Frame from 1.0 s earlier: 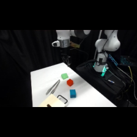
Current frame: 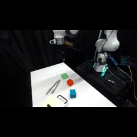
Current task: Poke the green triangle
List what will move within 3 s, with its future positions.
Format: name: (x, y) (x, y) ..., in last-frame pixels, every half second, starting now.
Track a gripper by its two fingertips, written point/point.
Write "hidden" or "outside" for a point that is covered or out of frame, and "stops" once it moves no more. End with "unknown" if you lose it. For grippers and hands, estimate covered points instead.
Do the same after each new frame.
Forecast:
robot gripper: (64, 62)/(62, 61) (61, 63)/(61, 62) (62, 67)/(62, 66) (64, 71)/(63, 70) (65, 75)/(64, 74) (65, 76)/(64, 75) (65, 71)/(65, 70)

